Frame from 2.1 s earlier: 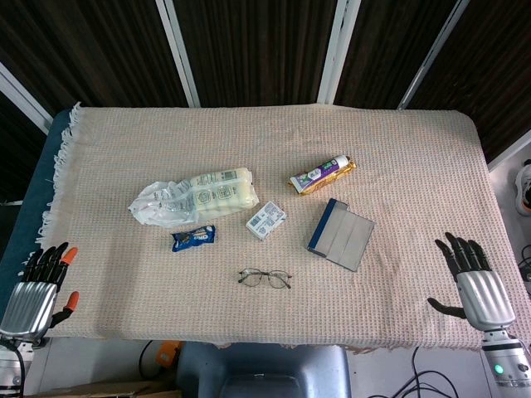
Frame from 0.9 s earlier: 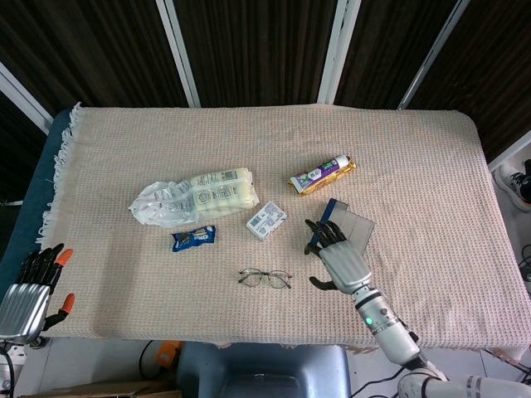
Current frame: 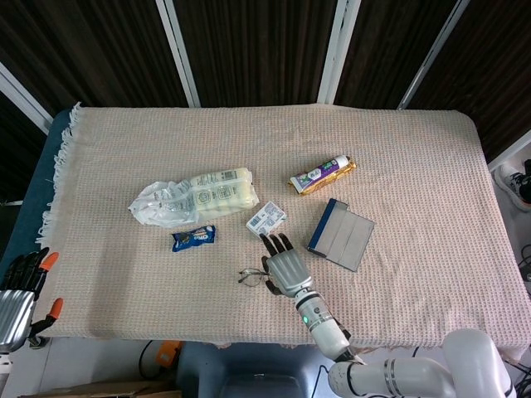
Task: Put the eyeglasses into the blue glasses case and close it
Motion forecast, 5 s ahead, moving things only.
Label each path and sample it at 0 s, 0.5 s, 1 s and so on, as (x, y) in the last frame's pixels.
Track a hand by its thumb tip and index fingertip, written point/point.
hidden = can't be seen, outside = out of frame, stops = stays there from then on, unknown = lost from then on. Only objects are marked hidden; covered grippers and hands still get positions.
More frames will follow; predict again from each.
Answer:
wire-frame eyeglasses: (265, 279) (265, 279) (265, 281) (272, 276) (314, 261) (364, 245) (367, 252) (359, 250) (349, 240) (341, 232) (340, 230)
left robot hand: (60, 299)/(56, 254) (60, 300)/(56, 254) (60, 300)/(56, 254) (61, 300)/(57, 254) (64, 297)/(61, 252) (66, 293)/(64, 248) (70, 292)/(69, 247) stops
right robot hand: (267, 281)/(266, 270) (265, 279)/(265, 273) (265, 279)/(265, 274) (271, 275)/(272, 271) (312, 261)/(313, 256) (363, 246)/(363, 241) (366, 252)/(365, 247) (357, 249)/(356, 244) (348, 240)/(346, 235) (340, 230)/(337, 225) (347, 226)/(341, 212)

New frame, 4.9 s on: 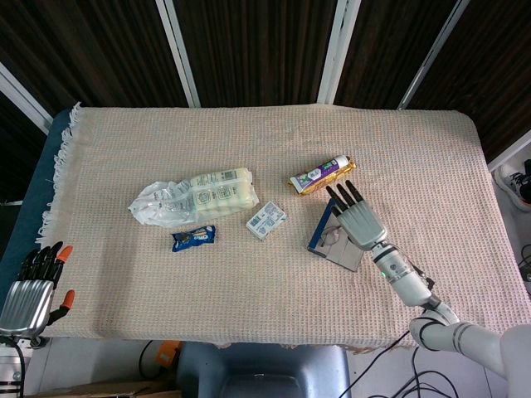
wire-frame eyeglasses: (340, 230) (341, 230) (339, 230) (338, 230) (330, 230) (327, 230) (327, 230) (327, 230) (327, 230) (323, 227) (317, 222)
blue folding glasses case: (341, 235) (341, 235) (341, 235) (341, 235) (341, 235) (341, 235) (341, 235) (341, 235) (341, 235) (336, 231) (329, 227)
right robot hand: (341, 227)/(338, 221) (357, 224)/(343, 193) (350, 223)/(337, 190) (345, 223)/(334, 190) (334, 222)/(320, 187) (329, 220)/(312, 186) (354, 247)/(338, 219) (371, 250)/(360, 231) (363, 254)/(352, 238) (357, 251)/(347, 236) (351, 247)/(341, 231)

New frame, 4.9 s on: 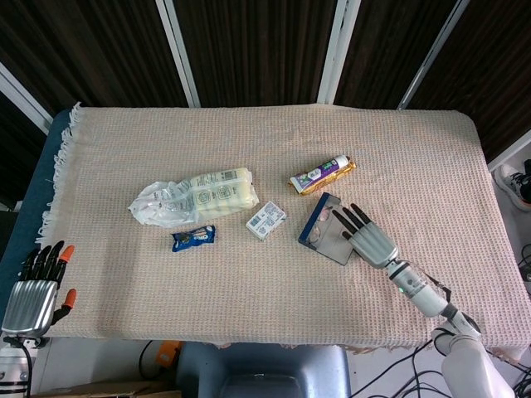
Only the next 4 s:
wire-frame eyeglasses: (319, 224) (309, 217) (307, 215) (310, 213) (330, 236) (338, 249) hidden hidden hidden
blue folding glasses case: (331, 229) (320, 222) (315, 219) (316, 217) (336, 241) (340, 253) (340, 247) stops
right robot hand: (353, 249)/(344, 233) (341, 241)/(332, 225) (333, 235)/(324, 219) (333, 236)/(324, 220) (351, 262)/(344, 247) (351, 269)/(347, 255) (345, 253)/(341, 238) (340, 243)/(339, 227) (349, 239)/(339, 217)

